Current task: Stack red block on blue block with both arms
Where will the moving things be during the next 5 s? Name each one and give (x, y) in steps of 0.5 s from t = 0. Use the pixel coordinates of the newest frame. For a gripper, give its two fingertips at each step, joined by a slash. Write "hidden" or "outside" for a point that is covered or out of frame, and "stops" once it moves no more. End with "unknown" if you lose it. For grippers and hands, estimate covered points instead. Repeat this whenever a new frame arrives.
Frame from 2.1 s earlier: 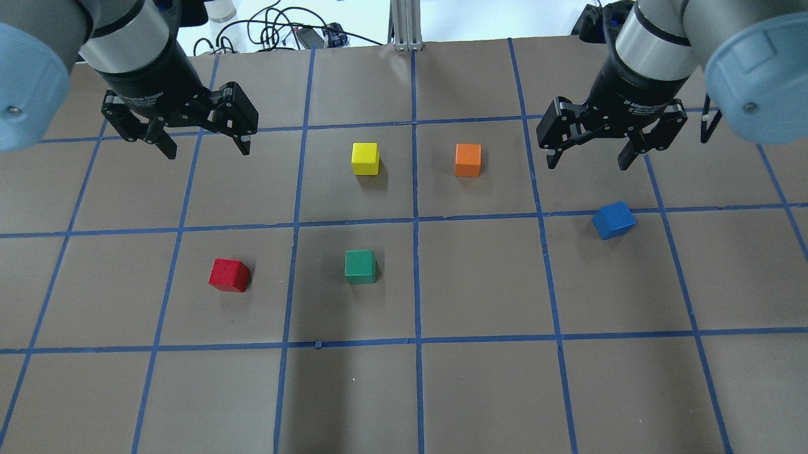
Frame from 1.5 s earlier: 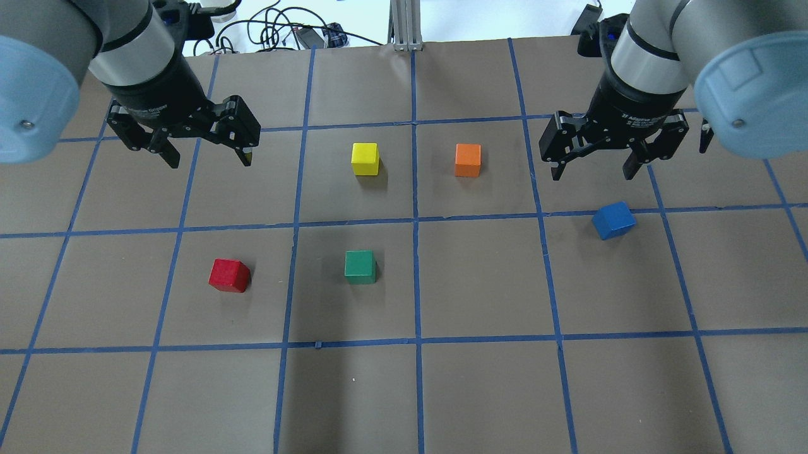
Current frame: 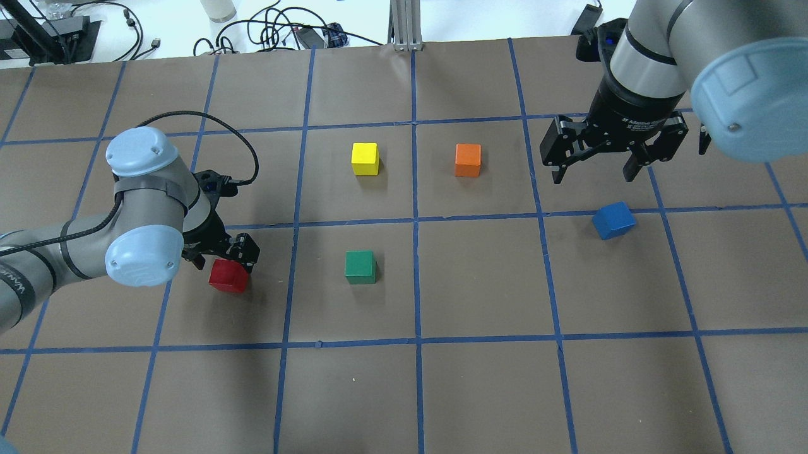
red block: (230, 275) (230, 274) (282, 236) (339, 194) (368, 199) (395, 205) (409, 208) stops
robot's left gripper: (204, 265)/(248, 268) (221, 273)/(246, 275) (258, 234)/(283, 235) (326, 195)/(352, 193) (383, 202)/(408, 199) (395, 207)/(428, 202) (366, 180)/(410, 171) (266, 154)/(317, 150) (197, 151)/(258, 149) (184, 158)/(247, 158) (185, 150)/(248, 150)
robot's right gripper: (558, 178)/(623, 177) (558, 179)/(624, 177) (558, 180)/(623, 178) (558, 180)/(624, 178) (558, 180)/(624, 178) (559, 180)/(624, 178) (559, 180)/(624, 178) (559, 180)/(623, 179) (547, 171)/(607, 171) (501, 146)/(554, 141) (425, 163)/(474, 154)

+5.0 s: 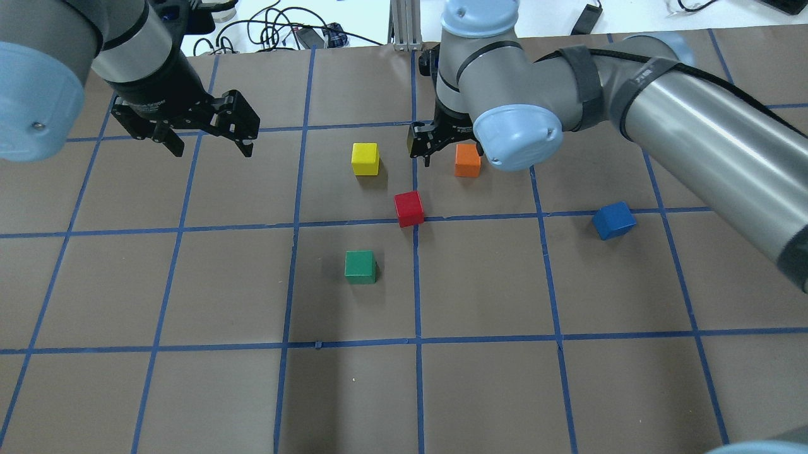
red block: (409, 208) (409, 208) (409, 208) (409, 208) (409, 208) (409, 209) (418, 199) (468, 192) (540, 186) (586, 186) (603, 193)
robot's left gripper: (184, 152)/(248, 151) (202, 156)/(264, 157) (211, 164)/(273, 165) (213, 170)/(276, 172) stops
robot's right gripper: (429, 162)/(478, 152) (398, 187)/(444, 178) (389, 196)/(433, 186) (387, 204)/(430, 195) (386, 210)/(429, 202) (391, 215)/(424, 208) (398, 209)/(424, 203) (453, 186)/(482, 183) (533, 182)/(563, 178) (581, 192)/(610, 185) (604, 200)/(631, 191)

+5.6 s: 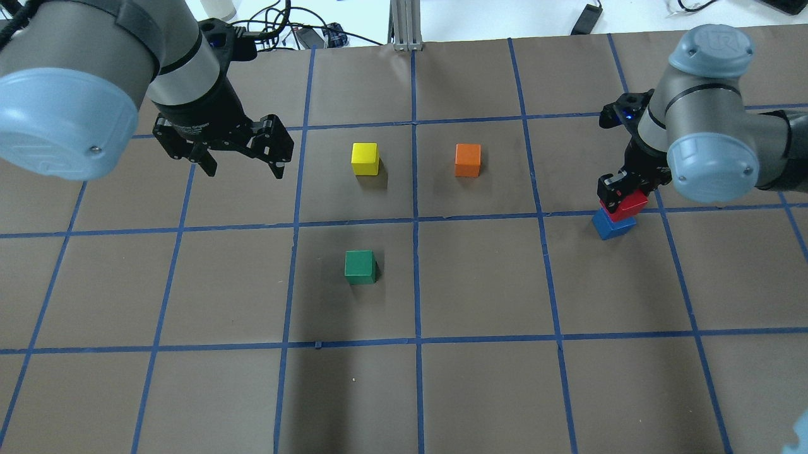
robot's right gripper: (611, 208)/(637, 199) (609, 202)/(635, 193) (613, 205)/(639, 196) (615, 206)/(641, 198) (614, 208)/(640, 199) (612, 215)/(638, 206) (608, 214)/(645, 202) (611, 204)/(657, 189) (623, 175)/(675, 164) (581, 155)/(640, 143) (574, 144)/(638, 132)

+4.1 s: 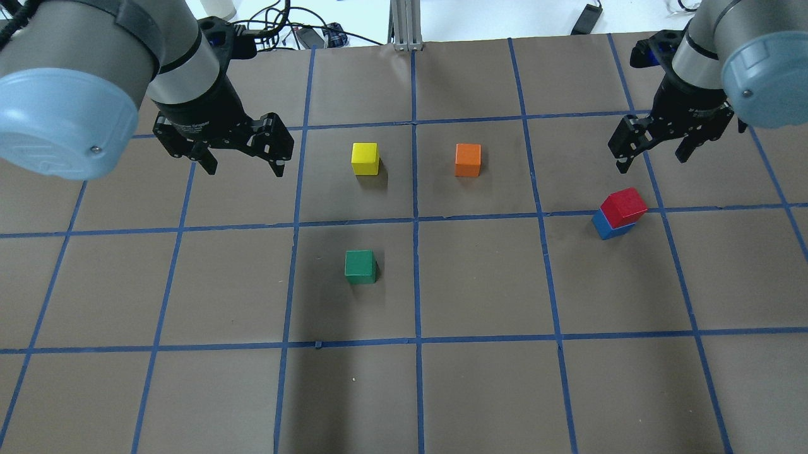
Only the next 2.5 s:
robot's right gripper: (621, 169)/(676, 159) (577, 151)/(637, 137) (567, 144)/(631, 134) (558, 158)/(622, 150) (562, 157)/(627, 149) (564, 157)/(629, 148)

